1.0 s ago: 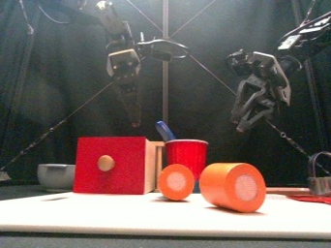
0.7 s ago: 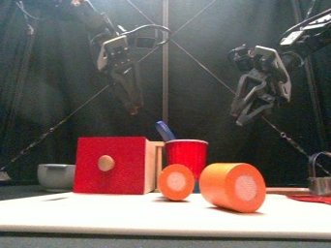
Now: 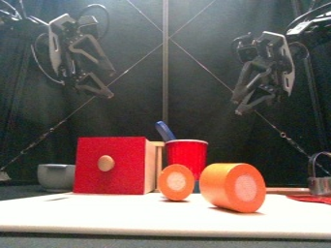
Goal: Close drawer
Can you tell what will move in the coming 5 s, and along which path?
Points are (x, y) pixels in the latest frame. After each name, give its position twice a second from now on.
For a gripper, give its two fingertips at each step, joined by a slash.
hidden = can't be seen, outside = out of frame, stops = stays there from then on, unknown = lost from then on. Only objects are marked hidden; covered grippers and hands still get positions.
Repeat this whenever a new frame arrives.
robot's left gripper: (112, 92)/(113, 70) (109, 91)/(107, 70) (98, 111)/(98, 96) (112, 111)/(121, 104) (127, 127)/(136, 125) (139, 131)/(148, 134) (140, 137)/(146, 142) (141, 142)/(143, 148) (145, 146)/(145, 150) (146, 149)/(145, 152) (146, 149)/(145, 152)
robot's right gripper: (235, 90)/(241, 109) (237, 90)/(244, 110) (220, 84)/(224, 106) (207, 107)/(207, 108) (179, 136)/(180, 137) (139, 103)/(140, 104) (110, 126)/(112, 127) (91, 145)/(93, 146) (90, 162)/(92, 163) (91, 170)/(92, 170) (104, 172)/(105, 171)

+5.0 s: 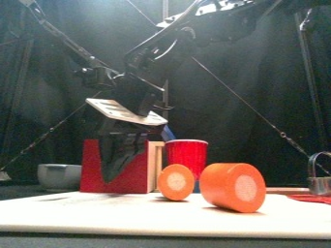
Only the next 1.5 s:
red wooden drawer with round knob: (119, 166) (123, 167) (128, 167) (132, 167)
robot's right gripper: (104, 172)/(105, 171) (114, 172)/(116, 172) (124, 169)/(125, 169) (128, 169)/(129, 169)

